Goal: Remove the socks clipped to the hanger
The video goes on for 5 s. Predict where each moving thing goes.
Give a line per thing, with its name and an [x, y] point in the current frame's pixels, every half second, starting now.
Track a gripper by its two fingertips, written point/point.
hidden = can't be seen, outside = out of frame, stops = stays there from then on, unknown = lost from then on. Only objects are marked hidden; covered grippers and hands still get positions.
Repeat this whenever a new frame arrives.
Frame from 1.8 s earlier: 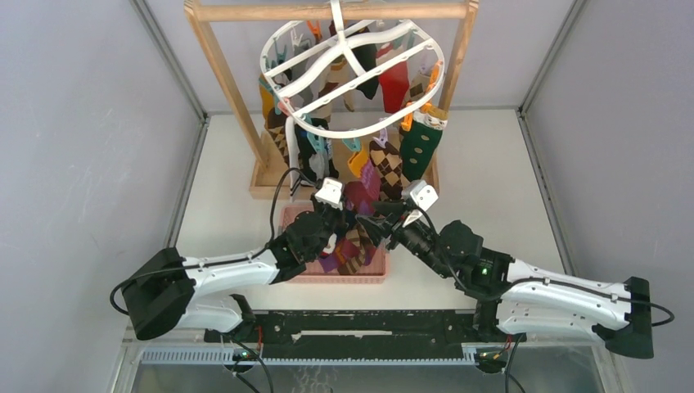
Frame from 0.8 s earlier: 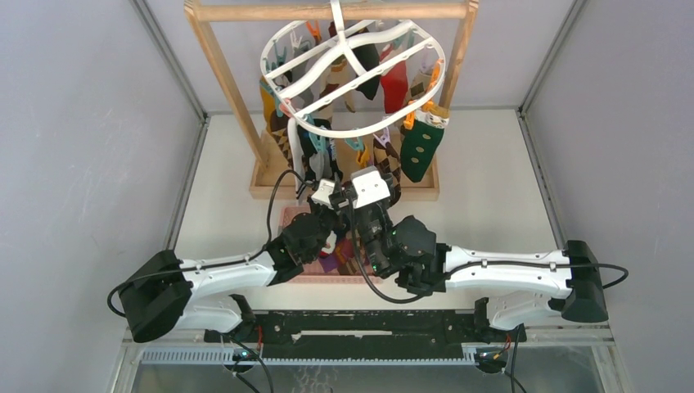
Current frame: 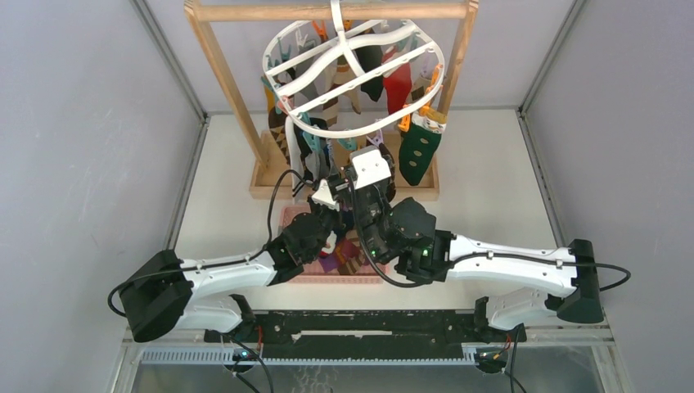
maroon and purple sock: hidden hidden hidden hidden [347, 211] [345, 220] [336, 226] [331, 233] [333, 239] [339, 245] [342, 248]
black sock with blue marks: [316, 158] [314, 157] [314, 157] [316, 157] [319, 156] [328, 156] [331, 158] [329, 160] [323, 157] [313, 153] [302, 150]
brown argyle sock: [381, 169] [381, 168] [380, 168] [381, 166] [384, 164] [406, 160] [402, 160] [392, 166] [375, 173] [353, 178] [333, 182]
brown and tan argyle sock: [280, 135] [280, 135] [280, 135] [280, 134] [281, 133] [287, 145] [289, 146] [287, 144] [280, 134] hidden hidden
grey sock: [317, 165] [314, 165] [314, 165] [315, 165] [317, 165] [321, 173] [320, 176] [317, 180] [319, 181] [309, 176] [288, 168]
white sock with black stripes: [295, 158] [294, 158] [294, 158] [294, 158] [295, 156] [301, 161] [304, 162] [302, 162] [293, 159] [289, 139] [291, 114]
green dotted sock: [420, 148] [419, 150] [419, 150] [419, 149] [419, 148] [434, 129] [436, 124] [429, 131] [420, 144] [408, 156] [390, 168]
robot's left gripper: [343, 191]/[343, 191] [343, 191]/[343, 191] [343, 192]/[343, 192] [343, 192]/[343, 192] [338, 197]/[338, 197] [323, 198]/[323, 198] [305, 206]/[305, 206] [303, 216]/[303, 216] [297, 221]/[297, 221] [291, 227]/[311, 229] [291, 226]/[321, 228]
robot's right gripper: [333, 157]/[361, 147] [326, 150]/[353, 140] [328, 141]/[355, 134] [342, 135]/[345, 134] [346, 133]/[349, 132] [347, 144]/[375, 136] [369, 167]/[397, 160] [393, 172]/[419, 167] [386, 177]/[412, 171] [366, 194]/[390, 183] [361, 214]/[386, 202]

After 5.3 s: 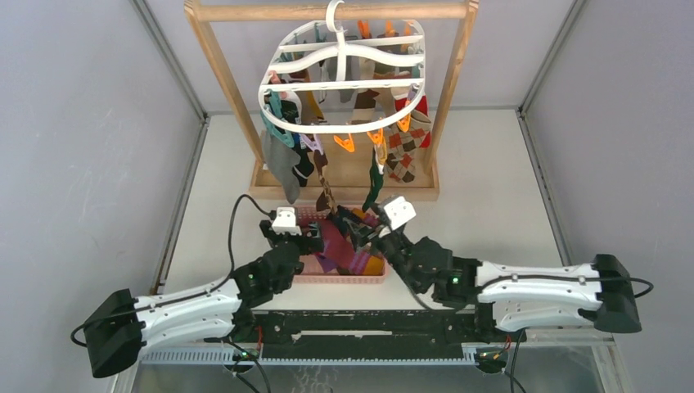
black sock with blue marks: [295, 147] [295, 147] [296, 146] [300, 148] [305, 153] [335, 162] [374, 165] [380, 163] [369, 166] [367, 167] [361, 167]
brown argyle sock: [323, 180] [318, 180] [328, 179] [356, 170] [393, 159] [430, 131] [436, 113] [432, 110] [427, 123] [429, 130] [422, 138]
brown and tan argyle sock: hidden hidden hidden hidden [281, 127] [305, 156] [330, 169] [336, 170] [323, 168] [322, 166] [317, 166]
grey sock: [281, 165] [282, 165] [283, 166] [296, 171] [314, 177] [364, 178] [406, 160] [412, 160] [401, 165] [398, 165] [395, 166]
white sock with black stripes: [292, 110] [297, 111] [297, 111] [294, 128] [291, 152] [320, 162] [353, 164] [357, 171] [345, 173] [342, 173] [337, 174]
green dotted sock: [376, 174] [379, 171] [380, 172] [398, 163] [420, 151] [449, 106] [416, 78] [417, 74] [417, 82] [425, 83] [425, 92]
robot's right gripper: [345, 219]/[369, 203] [315, 208]/[340, 192] [314, 186]/[333, 177] [341, 170]/[341, 170] [398, 143]/[398, 143] [435, 121]/[435, 121] [423, 115]/[428, 116] [430, 141]/[449, 144] [407, 194]/[426, 189] [359, 213]/[378, 201] [346, 180]/[373, 171]

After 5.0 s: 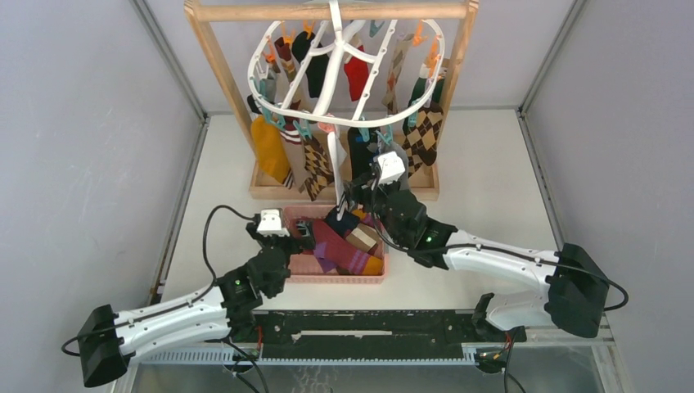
black sock with blue marks: [361, 167] [358, 167] [361, 167] [364, 166] [366, 167] [370, 172] [373, 180] [368, 184] stops
brown argyle sock: [422, 138] [424, 139] [426, 133] [428, 127] [430, 124] [433, 121] stops
brown and tan argyle sock: [317, 166] [319, 167] [320, 167] [322, 166] [325, 167] stops
grey sock: [395, 166] [395, 165] [398, 163] [402, 161] [404, 160] [406, 157] [408, 152] [406, 154] stops
robot's left gripper: [277, 220]/[309, 219] [277, 220]/[308, 219] [276, 220]/[308, 219] [277, 220]/[308, 219] [278, 221]/[310, 220] [291, 218]/[322, 221] [307, 217]/[336, 227] [312, 217]/[337, 231] [331, 226]/[355, 243] [341, 229]/[364, 248] [350, 238]/[365, 249]
robot's right gripper: [346, 181]/[373, 172] [344, 170]/[371, 162] [344, 172]/[370, 164] [345, 172]/[372, 165] [359, 165]/[377, 161] [368, 167]/[370, 166] [368, 175]/[370, 173] [364, 184]/[367, 182] [358, 185]/[361, 183] stops

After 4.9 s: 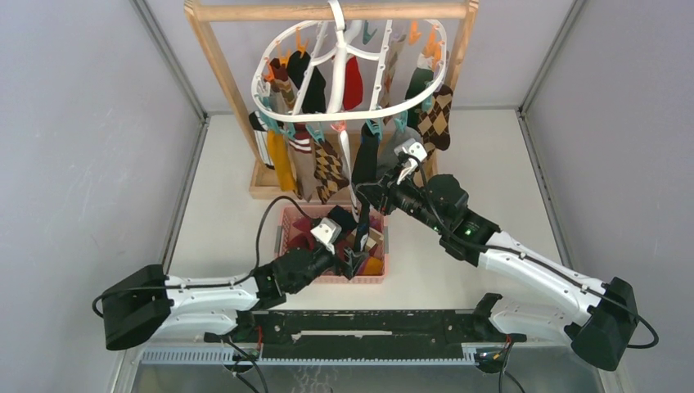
robot's left gripper: [347, 235]/[367, 251] [357, 236]/[357, 236] [343, 228]/[343, 228] [340, 223]/[340, 223] [340, 217]/[340, 217] stops
robot's right gripper: [358, 185]/[361, 183] [362, 186]/[365, 184] [369, 194]/[385, 185] [374, 200]/[397, 188] [359, 177]/[386, 163] [347, 152]/[370, 142] [347, 145]/[370, 137] [362, 142]/[389, 132] [352, 144]/[378, 134] [350, 135]/[376, 126] [350, 128]/[377, 121]

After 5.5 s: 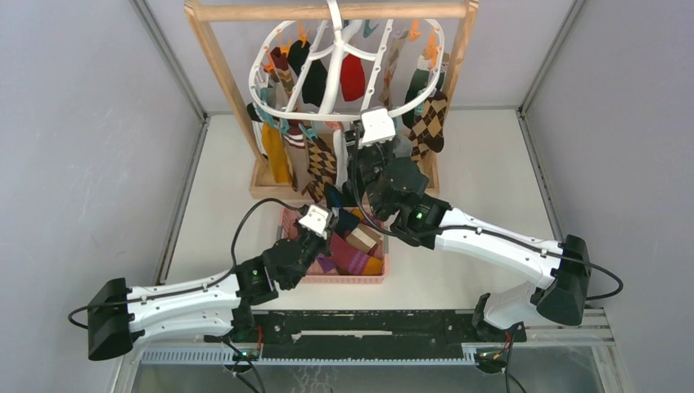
black sock with blue marks: [351, 185] [351, 204] [357, 212] [349, 222] [345, 229] [353, 235] [351, 239] stops
brown argyle sock: [428, 126] [428, 125] [431, 117] [430, 112] [433, 119] stops
white sock with black stripes: [340, 161] [341, 160] [348, 161] [352, 166] [352, 171] [345, 173] stops
robot's left gripper: [337, 216]/[337, 216] [336, 216]/[336, 216] [331, 213]/[331, 213] [305, 210]/[305, 210] [306, 214]/[306, 214] [325, 228]/[329, 229] [328, 240]/[350, 250] [327, 238]/[354, 249] [317, 230]/[348, 239] [293, 229]/[324, 232] [291, 228]/[322, 230]
robot's right gripper: [354, 121]/[370, 117] [358, 119]/[366, 117] [356, 127]/[382, 120] [376, 164]/[401, 157] [393, 182]/[416, 176] [393, 198]/[416, 192] [388, 206]/[409, 201] [382, 210]/[403, 204] [383, 215]/[404, 210] [367, 231]/[383, 223] [337, 235]/[350, 223]

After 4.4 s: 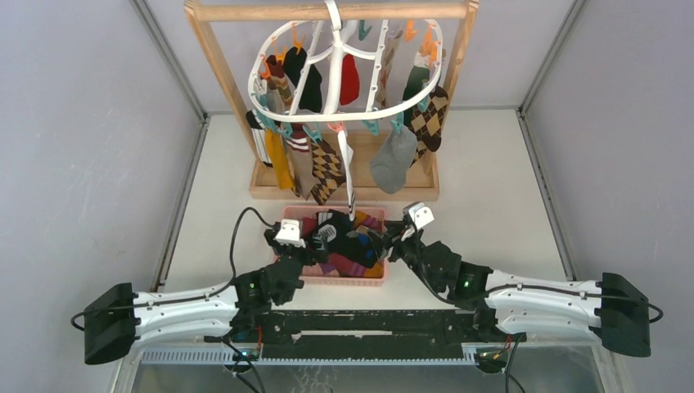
white sock with black stripes: [347, 173] [347, 173] [347, 171] [344, 166] [343, 164] [342, 163] [343, 161] [343, 161] [346, 160] [350, 159] [354, 162]
robot's right gripper: [368, 230]/[384, 222] [339, 236]/[352, 223] [326, 217]/[341, 206] [328, 203]/[344, 192] [321, 200]/[333, 189] [320, 194]/[328, 187] [322, 189]/[332, 182] [320, 188]/[328, 183] [324, 184]/[324, 184] [329, 193]/[329, 193] [328, 206]/[328, 206]

